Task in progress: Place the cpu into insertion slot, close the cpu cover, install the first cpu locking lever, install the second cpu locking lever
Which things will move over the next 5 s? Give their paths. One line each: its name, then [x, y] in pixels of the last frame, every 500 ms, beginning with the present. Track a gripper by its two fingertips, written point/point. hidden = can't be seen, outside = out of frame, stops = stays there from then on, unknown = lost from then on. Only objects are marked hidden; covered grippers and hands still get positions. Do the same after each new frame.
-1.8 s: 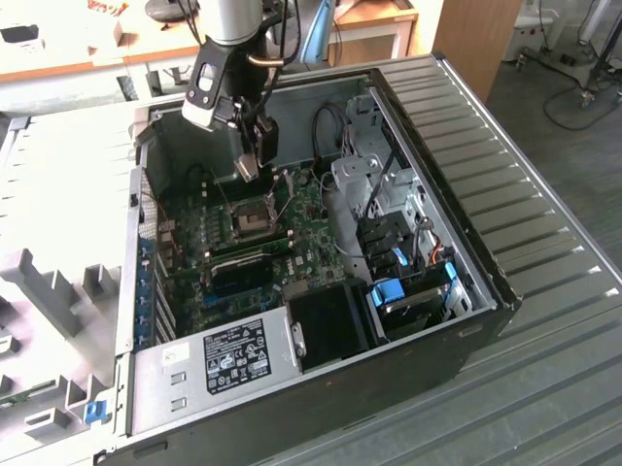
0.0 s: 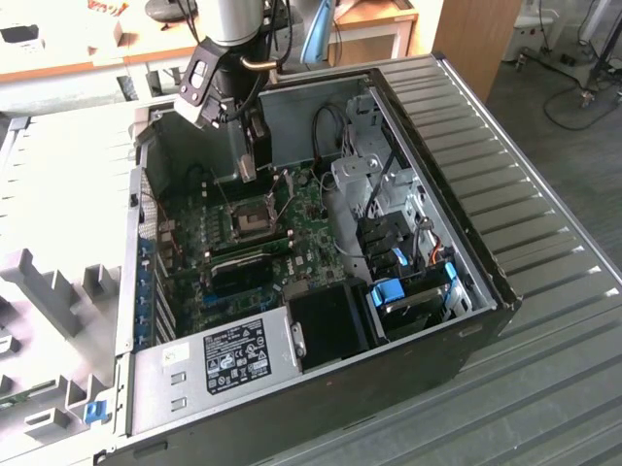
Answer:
black two-finger gripper: [259, 177]/[248, 153] [259, 177]/[248, 154] [258, 178]/[248, 154] [258, 179]/[249, 154] [258, 179]/[249, 154] [258, 179]/[249, 154] [257, 179]/[248, 155] [257, 180]/[248, 156] [257, 181]/[248, 157] [257, 186]/[249, 161] [258, 190]/[249, 166]

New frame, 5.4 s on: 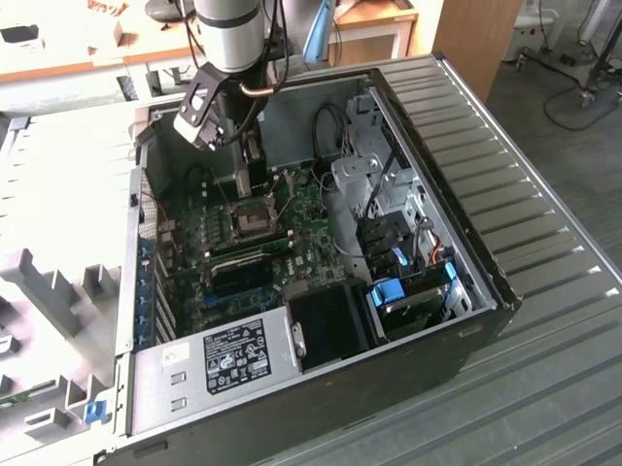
silver square CPU: [252, 182] [252, 186] [253, 189] [253, 190] [253, 191] [253, 193] [253, 195] stops
black two-finger gripper: [259, 193]/[250, 169] [259, 197]/[250, 173] [259, 201]/[251, 176] [259, 202]/[251, 178] [259, 203]/[251, 178] [259, 204]/[251, 180] [259, 207]/[251, 183] stops

